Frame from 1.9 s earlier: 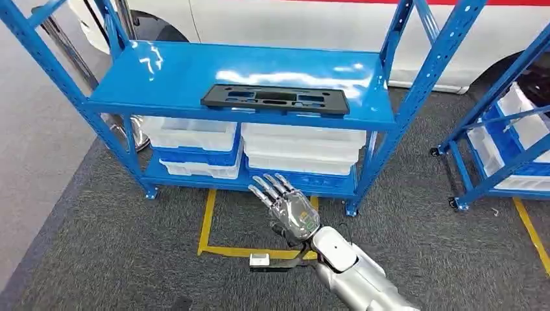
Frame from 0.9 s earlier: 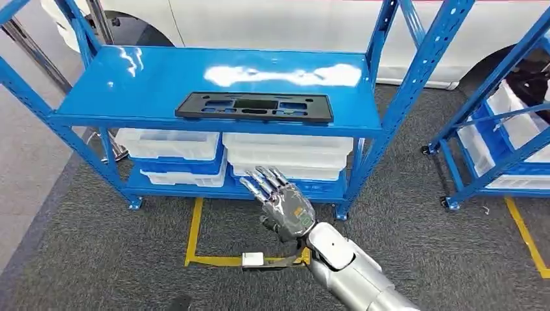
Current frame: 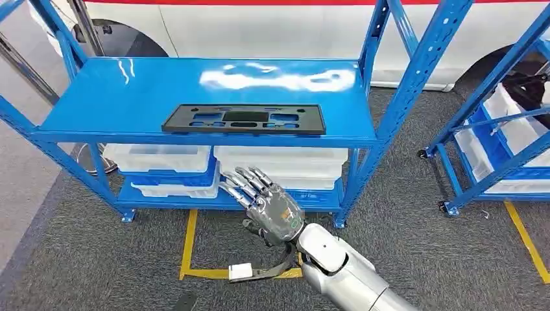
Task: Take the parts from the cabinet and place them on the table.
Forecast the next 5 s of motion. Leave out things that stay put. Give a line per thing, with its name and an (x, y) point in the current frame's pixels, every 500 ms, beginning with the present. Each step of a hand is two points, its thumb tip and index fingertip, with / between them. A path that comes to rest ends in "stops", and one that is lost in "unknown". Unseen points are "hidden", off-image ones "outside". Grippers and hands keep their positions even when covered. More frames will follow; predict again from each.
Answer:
black license plate holder: (245, 119) (243, 123) (241, 128) (242, 133) (243, 140) (253, 146) (273, 154) (283, 163) (289, 171) (289, 180) (295, 188)
right robot hand: (243, 223)/(220, 184) (242, 226)/(220, 185) (238, 233)/(217, 188) (229, 247)/(220, 190) (227, 249)/(219, 189) (226, 249)/(219, 188) (225, 248)/(219, 187) (225, 247)/(221, 187) (232, 240)/(222, 188) (245, 228)/(226, 183) (259, 217)/(238, 170)

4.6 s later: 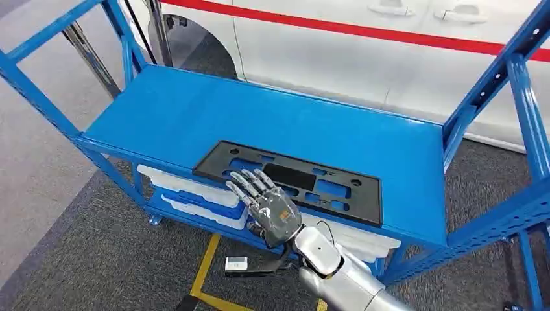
black license plate holder: (289, 181) (296, 189) (294, 192) (294, 191) (299, 189) (302, 186) (304, 186) (302, 185) (293, 186) stops
right robot hand: (248, 226)/(227, 182) (261, 214)/(240, 167) (270, 211)/(249, 166) (274, 209)/(256, 166) (281, 199)/(269, 171) (285, 193)/(276, 176) (286, 192)/(278, 176) (285, 194)/(277, 178) (280, 201)/(272, 184) (279, 205)/(270, 189) (281, 206)/(273, 190)

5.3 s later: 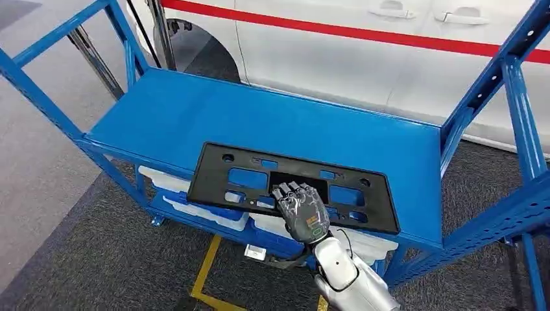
black license plate holder: (295, 187) (292, 185) (289, 182) stops

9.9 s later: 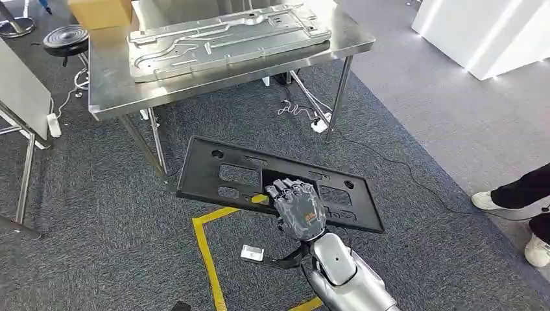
black license plate holder: (280, 184) (282, 181) (280, 180) (277, 178) (277, 178) (275, 177) (273, 177) (272, 175) (274, 173) (275, 171) (277, 169)
right robot hand: (276, 204)/(266, 187) (278, 202)/(270, 185) (277, 200)/(268, 183) (274, 199)/(265, 182) (274, 199)/(265, 182) (272, 199)/(263, 182) (270, 198)/(261, 181) (269, 197)/(260, 180) (270, 195)/(261, 178) (271, 193)/(262, 176) (272, 191)/(263, 175)

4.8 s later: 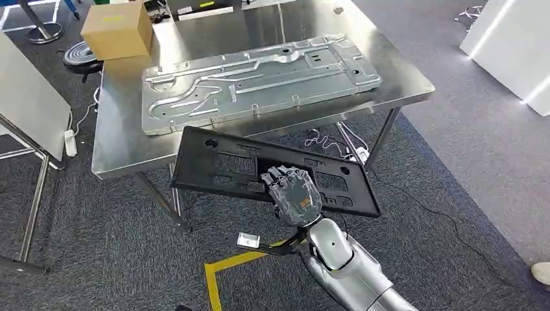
black license plate holder: (276, 170) (279, 168) (281, 166) (286, 164) (291, 162) (289, 167) (287, 175) (287, 180) stops
right robot hand: (272, 192)/(262, 175) (274, 190)/(264, 174) (275, 188)/(265, 173) (278, 186)/(268, 171) (281, 184)/(271, 170) (281, 187)/(270, 175) (280, 193)/(268, 182) (279, 197)/(267, 187) (278, 199)/(266, 189) (277, 200)/(265, 191) (276, 205)/(259, 187)

